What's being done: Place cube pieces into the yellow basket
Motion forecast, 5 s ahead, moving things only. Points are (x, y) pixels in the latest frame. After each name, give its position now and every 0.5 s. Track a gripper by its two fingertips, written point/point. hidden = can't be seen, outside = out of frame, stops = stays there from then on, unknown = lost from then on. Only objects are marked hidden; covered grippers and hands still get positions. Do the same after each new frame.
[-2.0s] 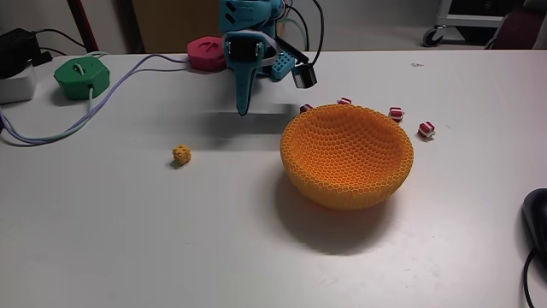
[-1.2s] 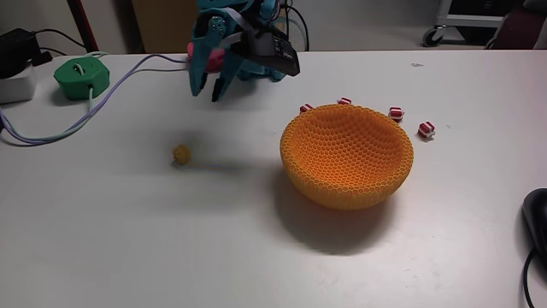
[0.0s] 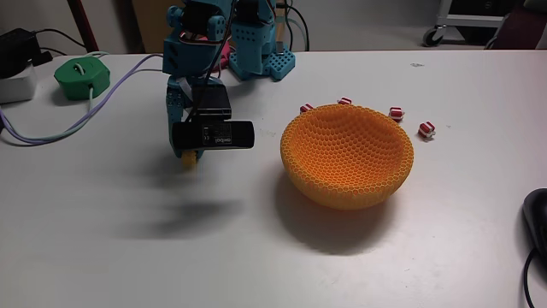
small orange cube: (189, 158) (251, 156) (314, 154) (339, 167) (344, 167) (344, 167) (344, 167) (344, 167) (344, 167) (351, 161) (351, 161)
red and white cube: (307, 111) (307, 111) (307, 111) (307, 111) (307, 111) (307, 111) (307, 111) (307, 111) (308, 78) (340, 136) (347, 172)
teal robot gripper: (179, 157)/(197, 160) (219, 142)/(253, 142) (258, 127)/(309, 124) (272, 96)/(331, 93) (290, 87)/(333, 82) (290, 109)/(326, 104) (283, 115)/(321, 110) (296, 116)/(316, 113) (299, 83)/(316, 80) (293, 93)/(340, 88) (312, 92)/(361, 79)

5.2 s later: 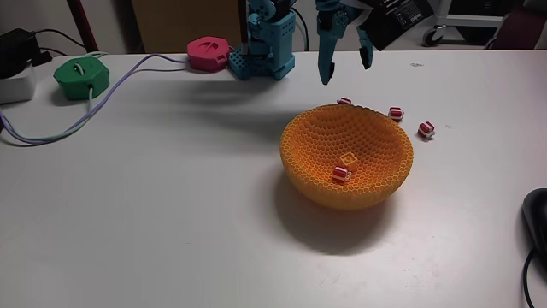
red and white cube: (344, 104) (344, 104) (343, 104) (345, 93) (365, 76) (362, 168) (352, 176) stops
teal robot gripper: (326, 85)/(368, 68) (327, 100)/(360, 89) (328, 111)/(353, 104) (337, 96)/(350, 91) (352, 72)/(371, 65) (340, 113)/(384, 102) (371, 91)/(415, 68) (369, 112)/(407, 92) (369, 117)/(406, 104) (382, 119)/(413, 104) (392, 119)/(407, 107)

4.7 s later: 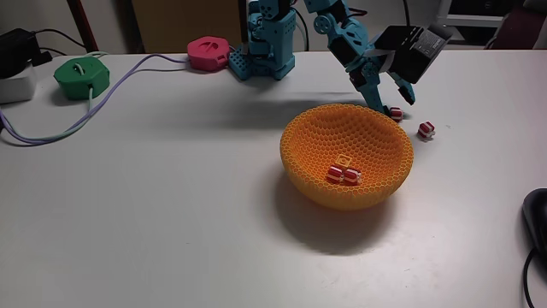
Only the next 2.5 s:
red and white cube: (396, 114) (401, 111) (400, 90) (319, 149) (338, 155) (338, 155)
teal robot gripper: (385, 120)/(412, 104) (396, 118)/(404, 109) (393, 97)/(403, 87) (316, 121)/(350, 115) (382, 100)/(421, 80) (399, 128)/(431, 108)

